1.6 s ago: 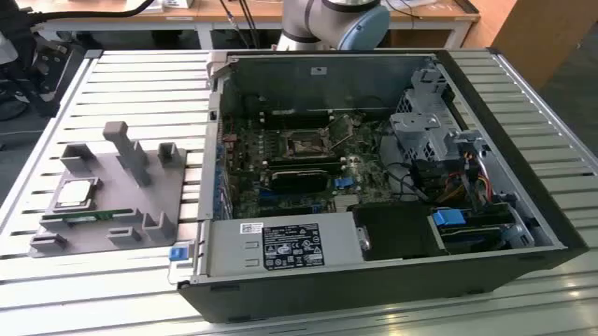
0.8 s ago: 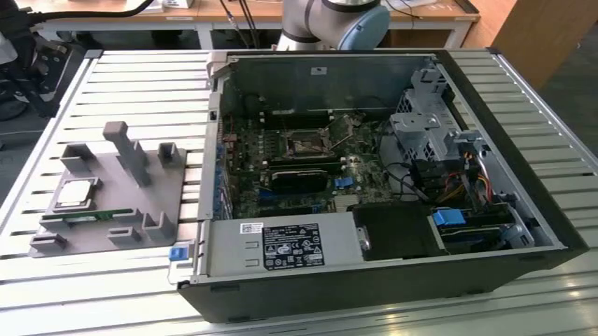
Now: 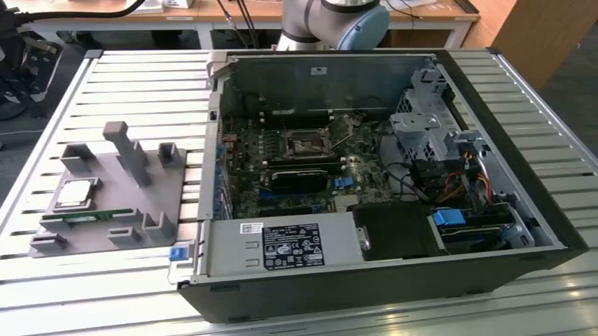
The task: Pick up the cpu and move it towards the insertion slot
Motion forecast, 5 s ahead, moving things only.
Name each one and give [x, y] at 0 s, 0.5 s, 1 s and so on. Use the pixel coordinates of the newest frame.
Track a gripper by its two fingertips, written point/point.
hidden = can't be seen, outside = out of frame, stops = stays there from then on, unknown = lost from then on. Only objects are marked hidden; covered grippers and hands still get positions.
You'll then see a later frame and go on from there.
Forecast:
black two-finger gripper: [41, 115]/[50, 92] [36, 116]/[40, 94] [31, 117]/[30, 95] [24, 117]/[16, 98] [19, 119]/[6, 101] [16, 121]/[0, 105] [23, 124]/[1, 112] [29, 128]/[1, 119] [36, 131]/[2, 125] [43, 134]/[3, 132] [44, 135]/[3, 136]

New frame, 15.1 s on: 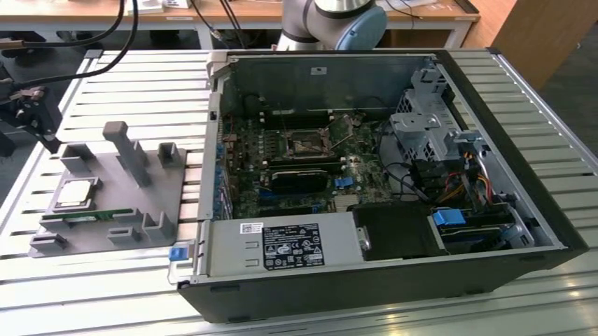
black two-finger gripper: [54, 153]/[9, 156] [56, 154]/[11, 157] [57, 156]/[12, 159] [57, 157]/[13, 159] [58, 158]/[14, 161] [59, 159]/[15, 162] [61, 161]/[17, 164] [63, 164]/[19, 167] [65, 166]/[22, 170] [67, 168]/[24, 172] [69, 170]/[26, 174]

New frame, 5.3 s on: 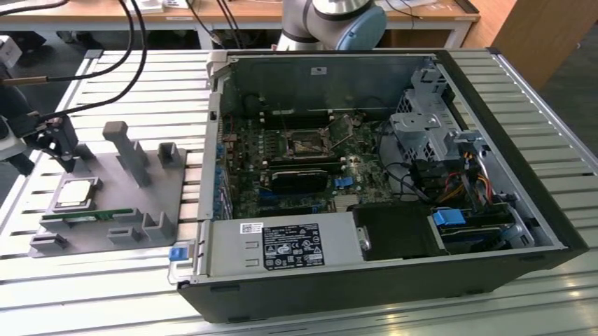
black two-finger gripper: [70, 172]/[27, 175] [71, 174]/[29, 177] [73, 176]/[31, 179] [74, 177]/[32, 181] [76, 179]/[34, 183] [76, 180]/[35, 184] [77, 181]/[36, 185] [79, 183]/[37, 187] [81, 185]/[39, 189] [83, 187]/[40, 191] [86, 190]/[42, 193]

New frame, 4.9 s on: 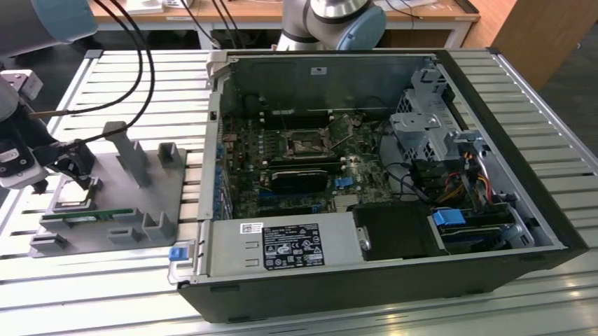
black two-finger gripper: [86, 189]/[41, 193] [89, 191]/[43, 195] [90, 193]/[45, 196] [92, 193]/[48, 197] [92, 194]/[49, 197] [92, 195]/[51, 198] [93, 195]/[53, 198] stops

